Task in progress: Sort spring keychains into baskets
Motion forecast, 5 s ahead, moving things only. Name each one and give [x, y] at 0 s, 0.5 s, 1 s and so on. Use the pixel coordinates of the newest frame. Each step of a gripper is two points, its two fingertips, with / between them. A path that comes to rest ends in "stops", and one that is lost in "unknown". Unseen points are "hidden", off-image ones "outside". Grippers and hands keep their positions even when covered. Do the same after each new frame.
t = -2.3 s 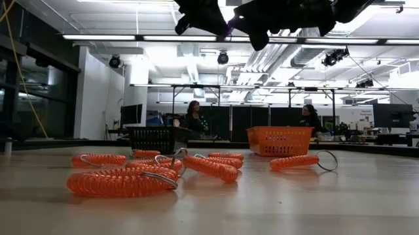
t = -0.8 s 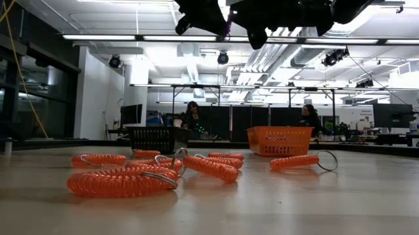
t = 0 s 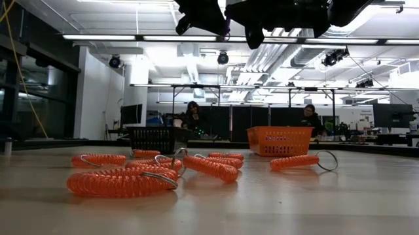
purple spring keychain: [228, 25] [229, 26] [242, 60] [258, 90] [279, 113] [274, 122] [266, 132] [268, 134] stops
robot's left gripper: [226, 35]/[227, 33] [224, 37]/[229, 32] [194, 47]/[201, 42] [172, 47]/[179, 46] [154, 54]/[163, 50] [155, 48]/[164, 38] [158, 45]/[165, 33] [145, 32]/[148, 16] [140, 23]/[141, 4] [139, 24]/[139, 5] [138, 25]/[138, 7]
robot's right gripper: [227, 8]/[226, 9] [226, 9]/[226, 10] [226, 25]/[226, 25] [252, 89]/[252, 89] [265, 102]/[265, 102] [271, 107]/[272, 109] [277, 106]/[278, 113] [301, 77]/[292, 91] [317, 76]/[300, 88] [304, 80]/[287, 93] [322, 109]/[301, 117]

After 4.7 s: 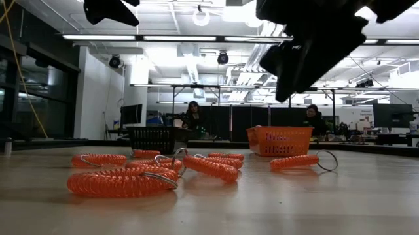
orange spring keychain: [302, 162] [302, 162] [302, 162] [302, 162] [305, 161] [283, 131] hidden hidden hidden hidden hidden
robot's left gripper: [138, 24]/[139, 6] [138, 25]/[138, 7] [137, 25]/[138, 7] [135, 28]/[136, 10] [134, 29]/[134, 13] [134, 29]/[134, 13] [149, 8]/outside outside outside outside outside
robot's right gripper: [296, 86]/[279, 95] [334, 120]/[312, 125] [322, 142]/[298, 143] [317, 170]/[294, 167] [307, 171]/[301, 170] [291, 149]/[289, 150] [216, 21]/[215, 24] outside outside outside outside

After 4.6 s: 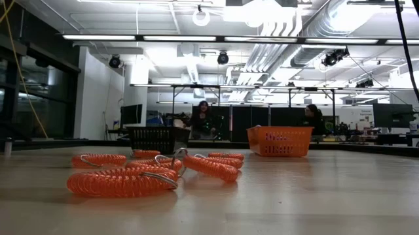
orange spring keychain: hidden hidden hidden hidden hidden hidden [154, 84] [156, 122] [158, 136] [161, 145] [161, 145]
robot's left gripper: outside outside outside outside outside [164, 14]/[165, 12] [164, 79]/[165, 78] [161, 126]/[163, 125] [161, 128]/[165, 127] [158, 121]/[167, 117] [154, 92]/[160, 87]

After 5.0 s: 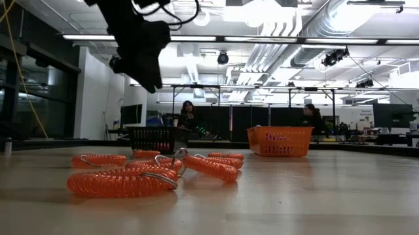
orange spring keychain: [226, 157] [226, 157] [226, 157] [226, 157] [227, 157] [230, 157] [235, 157] [241, 157] [237, 103] hidden hidden
robot's left gripper: [154, 92]/[160, 87] [141, 89]/[146, 83] [132, 86]/[137, 76] [133, 81]/[139, 71] [135, 79]/[141, 67] [134, 79]/[140, 68] [132, 80]/[137, 68] [131, 80]/[137, 68] [138, 74]/[141, 61] [180, 21]/[178, 3] outside
robot's right gripper: outside [269, 33]/[263, 46] [257, 91]/[248, 95] [247, 124]/[237, 126] [242, 149]/[231, 148] [246, 158]/[234, 156] [253, 166]/[247, 165] [246, 162]/[245, 161] [239, 97]/[239, 98] outside outside

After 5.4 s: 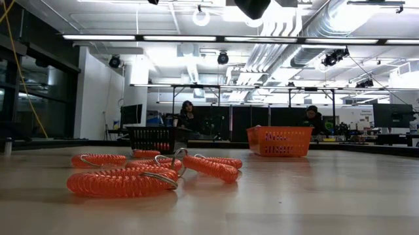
orange spring keychain: hidden hidden hidden hidden hidden [200, 14] [191, 54] [172, 93] [167, 108] [162, 132] [160, 144]
robot's left gripper: outside outside outside outside outside [203, 3]/[203, 2] [193, 55]/[194, 55] [169, 95]/[170, 95] [165, 108]/[167, 107] [160, 115]/[168, 111] [157, 117]/[170, 110]
robot's right gripper: outside outside outside outside outside outside outside [260, 13]/[258, 22] [266, 32]/[264, 38] [278, 34]/[275, 41] [294, 29]/[291, 36]

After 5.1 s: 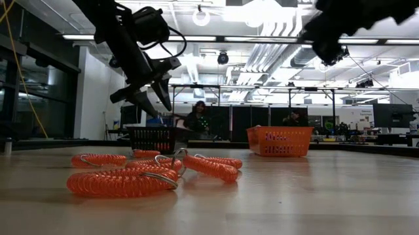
robot's left gripper: [157, 117]/[170, 110] [167, 112]/[179, 104] [174, 107]/[186, 98] [175, 107]/[186, 97] [182, 101]/[192, 91] [189, 94]/[197, 81] [166, 106]/[178, 93] [127, 120]/[145, 113] [131, 141]/[148, 136] [128, 157]/[147, 154] [124, 159]/[137, 157]
robot's right gripper: [301, 28]/[298, 35] [330, 19]/[328, 22] [341, 5]/[341, 5] [336, 40]/[336, 40] [332, 62]/[332, 62] stops

